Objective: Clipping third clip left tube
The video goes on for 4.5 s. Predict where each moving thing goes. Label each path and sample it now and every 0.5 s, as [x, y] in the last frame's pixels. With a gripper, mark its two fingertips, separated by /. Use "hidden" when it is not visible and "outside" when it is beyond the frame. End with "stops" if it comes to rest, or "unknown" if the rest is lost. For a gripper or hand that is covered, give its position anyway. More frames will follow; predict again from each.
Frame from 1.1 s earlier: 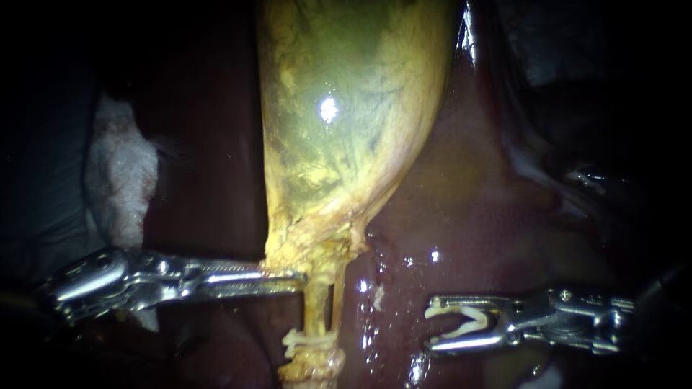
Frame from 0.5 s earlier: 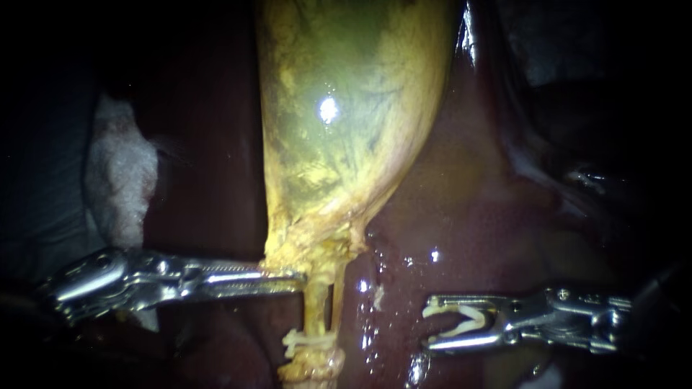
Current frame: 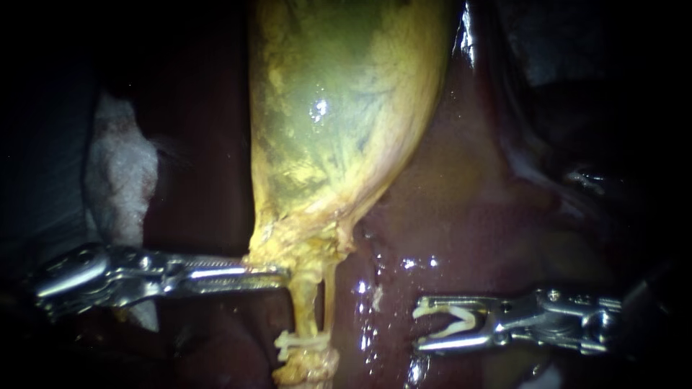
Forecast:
white surgical clip: [446, 320] [446, 320] [403, 319] [333, 321] [303, 316] [309, 306] [312, 299] [302, 301] [291, 305] [290, 306]
gallbladder with attached tubes: [336, 140] [324, 138] [319, 137] [319, 138] [320, 138] stops
left gripper: [290, 271]/[289, 284] [267, 265]/[266, 278] [255, 259]/[253, 272] [257, 261]/[256, 274] [260, 263]/[259, 276] [261, 264]/[259, 276] [261, 264]/[260, 276] [266, 266]/[265, 279] [270, 269]/[269, 282] [270, 269]/[269, 282]
right gripper: [416, 301]/[414, 348] [416, 299]/[414, 347] [374, 300]/[369, 347] [305, 304]/[295, 348] [278, 297]/[264, 339] [287, 287]/[274, 327] [293, 279]/[279, 318] [285, 282]/[269, 320] [273, 289]/[257, 319] [267, 297]/[260, 310]

